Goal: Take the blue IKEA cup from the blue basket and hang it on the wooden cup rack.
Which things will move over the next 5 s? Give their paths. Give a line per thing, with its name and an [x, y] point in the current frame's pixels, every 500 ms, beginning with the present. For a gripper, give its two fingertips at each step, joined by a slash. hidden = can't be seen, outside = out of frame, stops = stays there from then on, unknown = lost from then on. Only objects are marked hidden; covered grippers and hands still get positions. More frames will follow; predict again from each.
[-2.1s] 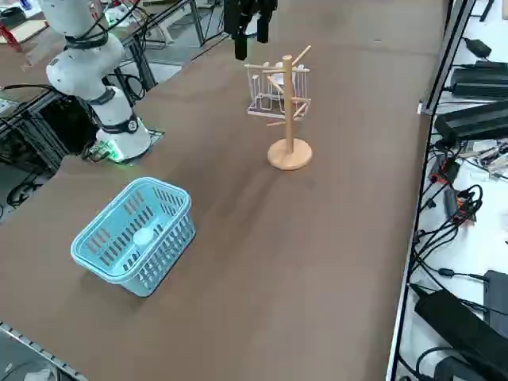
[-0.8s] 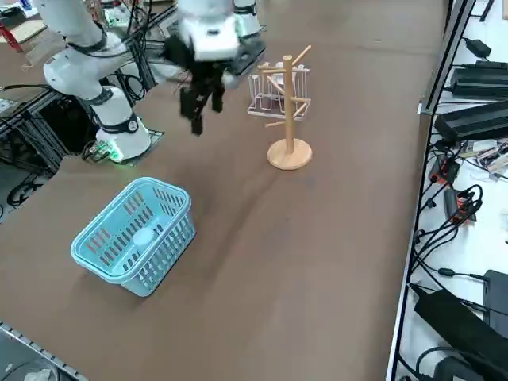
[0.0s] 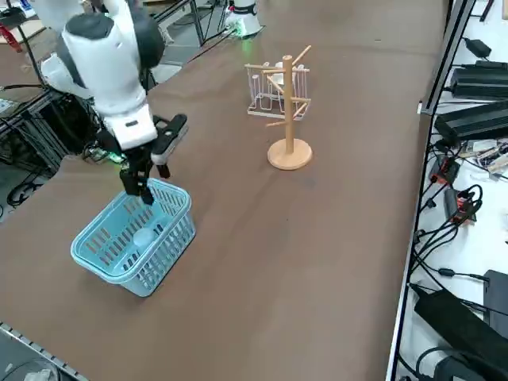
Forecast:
gripper: [149, 204]/[167, 178] [147, 230]/[162, 203] [145, 243]/[160, 216] [149, 248]/[162, 220] [144, 255]/[158, 227] [143, 256]/[157, 228] [143, 256]/[156, 228] stops

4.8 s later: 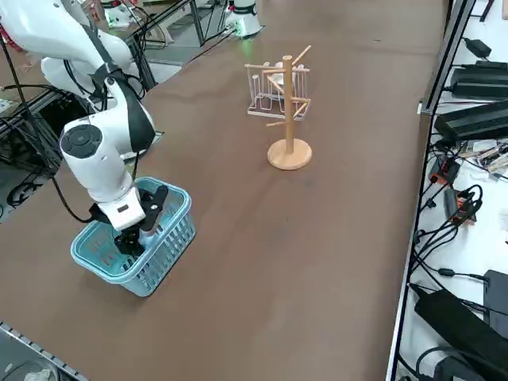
light blue cup: [148, 247] [147, 240] [146, 233] [145, 226] [162, 175] [186, 127] [216, 81] [237, 73] [258, 65] [271, 62] [278, 65]
gripper: [141, 254]/[152, 230] [141, 254]/[152, 230] [141, 249]/[152, 224] [135, 234]/[148, 210] [143, 189]/[155, 163] [175, 126]/[179, 98] [211, 88]/[209, 60] [245, 66]/[237, 38] [262, 70]/[253, 42] [273, 70]/[263, 43] [280, 73]/[270, 47]

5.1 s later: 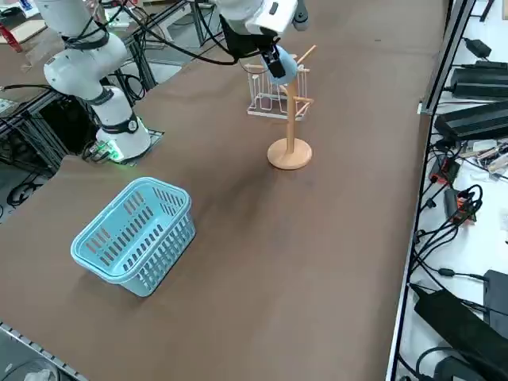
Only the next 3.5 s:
light blue cup: [279, 65] [283, 71] [276, 79] [271, 83] stops
gripper: [281, 75]/[271, 49] [284, 81]/[273, 55] [285, 81]/[273, 52] [288, 78]/[275, 48] [278, 72]/[272, 41] [255, 78]/[262, 54] [242, 76]/[260, 56] [240, 66]/[261, 49]

